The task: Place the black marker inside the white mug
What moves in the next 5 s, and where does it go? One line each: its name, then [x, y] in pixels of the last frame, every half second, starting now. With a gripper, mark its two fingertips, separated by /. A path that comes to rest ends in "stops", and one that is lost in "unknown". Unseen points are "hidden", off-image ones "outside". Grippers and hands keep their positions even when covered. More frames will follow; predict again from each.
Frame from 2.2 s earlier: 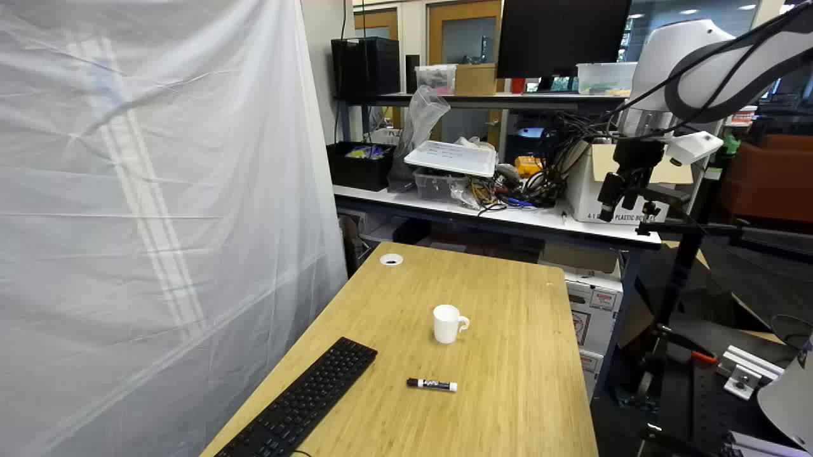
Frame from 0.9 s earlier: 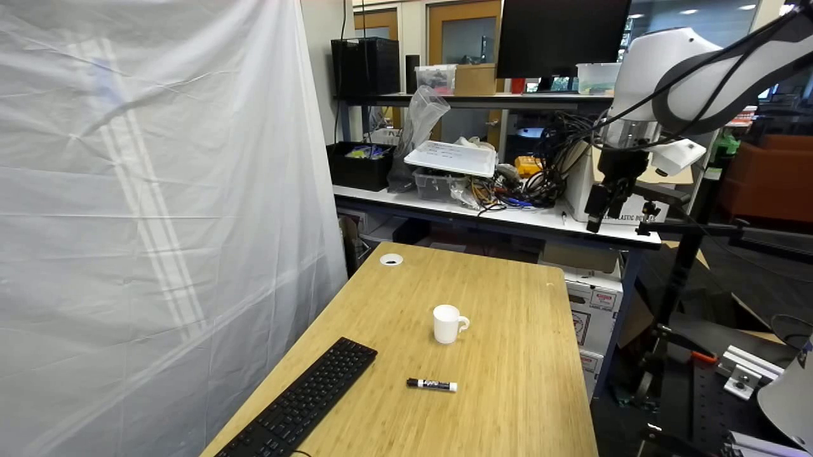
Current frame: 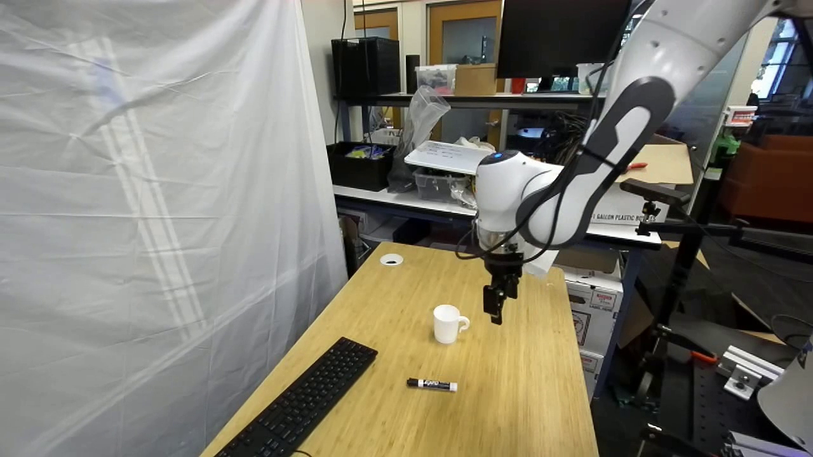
gripper: [511, 297]/[497, 321] [473, 331]/[462, 357] [446, 343]/[437, 372] [445, 361]/[437, 392] [441, 364]/[434, 395] [440, 365]/[433, 396] [444, 368]/[438, 399] [447, 370]/[441, 402] [447, 373]/[443, 401] [445, 381]/[443, 393] [445, 379]/[444, 386]

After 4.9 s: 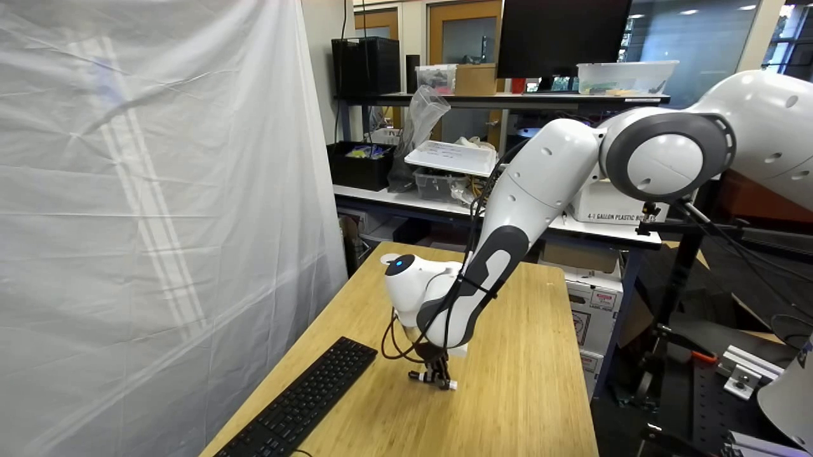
black marker: [432, 380] [430, 368] [421, 347] [426, 293] [460, 241] [465, 208] [458, 224] [452, 241] [447, 256] [443, 265] [440, 269]
gripper: [445, 380]/[444, 387] [442, 370]/[441, 376] [432, 352]/[430, 358] [434, 297]/[430, 302] [477, 245]/[471, 249] [470, 210]/[463, 211] [459, 229]/[453, 229] [450, 255]/[443, 255] [448, 270]/[441, 270] [445, 279]/[439, 279] [442, 281]/[435, 282]

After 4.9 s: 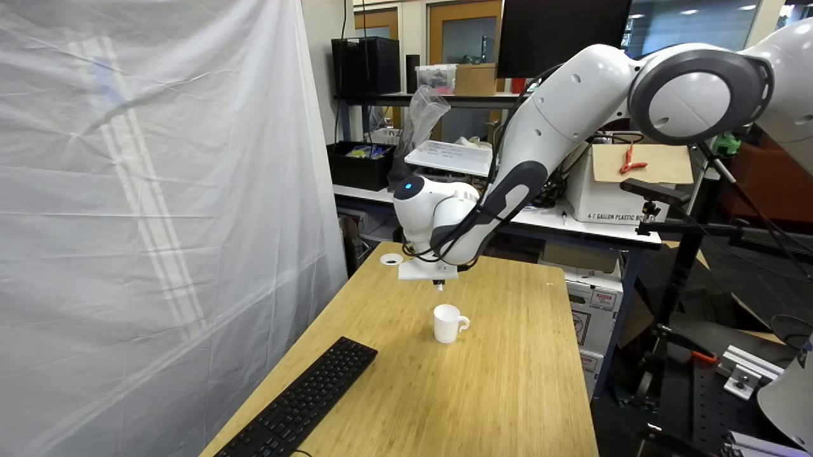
black marker: [440, 269] [440, 269] [440, 269] [440, 269] [441, 277] [444, 294] [446, 301] [447, 300] [446, 312] [446, 320] [446, 321]
gripper: [442, 281]/[436, 282] [442, 281]/[435, 282] [442, 281]/[435, 282] [442, 281]/[435, 282] [443, 286]/[436, 286] [444, 304]/[438, 305] [449, 303]/[442, 304] [448, 301]/[442, 302] [448, 314]/[441, 315] stops

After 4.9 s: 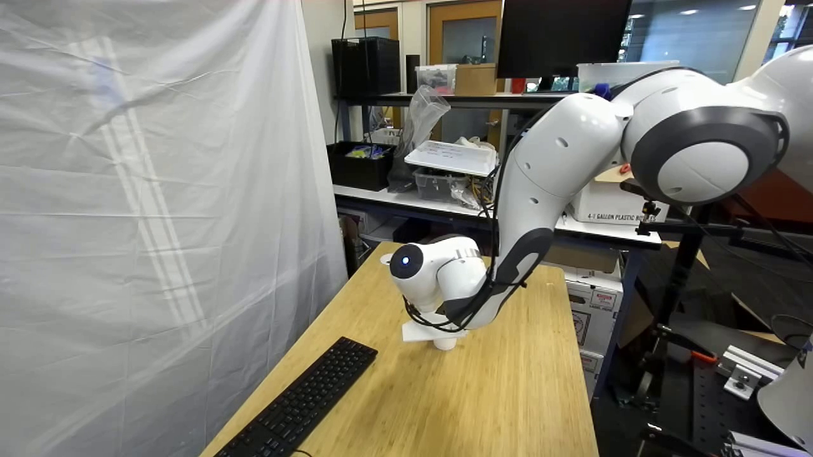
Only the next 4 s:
gripper: [444, 316]/[437, 317] [444, 315]/[437, 316] [449, 315]/[431, 317] [455, 314]/[423, 317] [446, 307]/[413, 311] [441, 301]/[407, 310] [450, 299]/[418, 313] [453, 299]/[427, 320] [459, 309]/[444, 337]

